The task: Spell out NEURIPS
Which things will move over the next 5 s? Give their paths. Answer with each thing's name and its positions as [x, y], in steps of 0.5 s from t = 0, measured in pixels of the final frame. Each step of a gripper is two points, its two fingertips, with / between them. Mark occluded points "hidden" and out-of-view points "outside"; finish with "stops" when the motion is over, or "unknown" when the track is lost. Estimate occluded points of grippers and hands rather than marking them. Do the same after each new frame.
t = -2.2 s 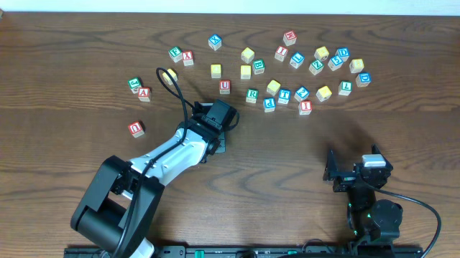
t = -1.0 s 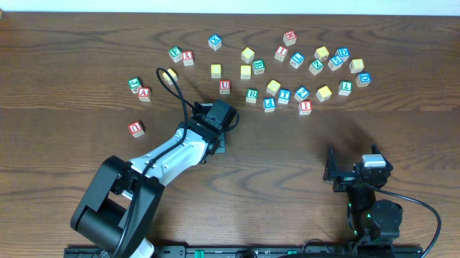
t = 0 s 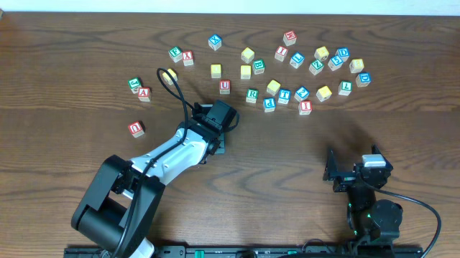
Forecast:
robot's left gripper: [198, 142]/[211, 141] [198, 142]/[210, 141] [197, 141]/[210, 141] [198, 134]/[212, 134] [196, 122]/[211, 122] [193, 124]/[209, 123] [179, 117]/[197, 116] [170, 113]/[188, 112] [160, 117]/[178, 117] [143, 124]/[161, 125] [145, 125]/[158, 122]

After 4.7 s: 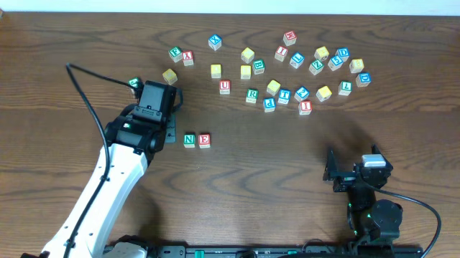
robot's left gripper: [143, 123]/[157, 122] [147, 131]/[163, 126] [132, 135]/[151, 127] [130, 132]/[149, 124] [128, 130]/[147, 121] [128, 129]/[146, 121] [129, 132]/[146, 125] [124, 133]/[141, 125] [125, 132]/[141, 123] [130, 134]/[145, 125] [132, 133]/[144, 126]

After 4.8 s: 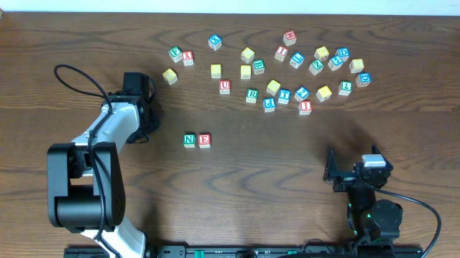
red U letter block: hidden hidden hidden hidden hidden [183, 101] [202, 84] [210, 96] [212, 107] [212, 111] [212, 115]
robot's left gripper: [132, 133]/[144, 126] [133, 132]/[144, 126] [135, 132]/[143, 127] [137, 128]/[146, 125] [153, 115]/[163, 113] [173, 105]/[182, 107] [198, 76]/[205, 80] [208, 98]/[214, 103] [207, 109]/[212, 115] [208, 104]/[213, 111] [209, 112]/[213, 118]

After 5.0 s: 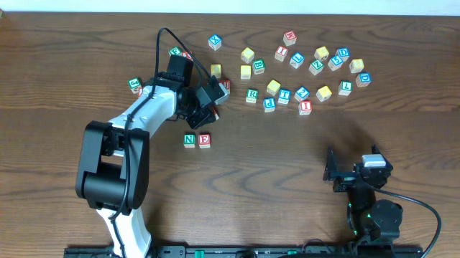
robot's left gripper: [209, 112]/[213, 118] [209, 112]/[213, 119] [208, 112]/[213, 119] [209, 115]/[213, 122] [208, 112]/[215, 124] [207, 111]/[216, 126] [206, 96]/[218, 113] [194, 82]/[214, 93] [196, 97]/[208, 93] [193, 111]/[194, 110] [196, 112]/[197, 112]

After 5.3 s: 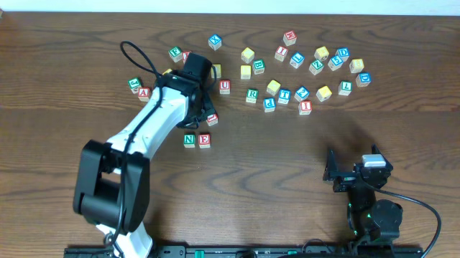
robot's left gripper: [197, 115]/[198, 115] [198, 115]/[199, 114] [198, 117]/[200, 117] [206, 119]/[207, 119] [203, 116]/[204, 116] [203, 118]/[204, 117] [206, 111]/[207, 110] [211, 102]/[212, 102] [221, 101]/[222, 101] [221, 108]/[222, 108] [222, 112]/[223, 112]

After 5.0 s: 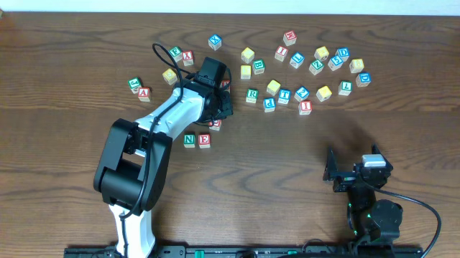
robot's left gripper: [222, 112]/[223, 112] [224, 114]/[225, 114] [224, 115]/[226, 115] [224, 118]/[226, 118] [223, 120]/[224, 120] [225, 118]/[227, 118] [231, 107]/[233, 107] [210, 103]/[223, 102] [210, 111]/[229, 110] [208, 110]/[228, 108] [210, 115]/[229, 113]

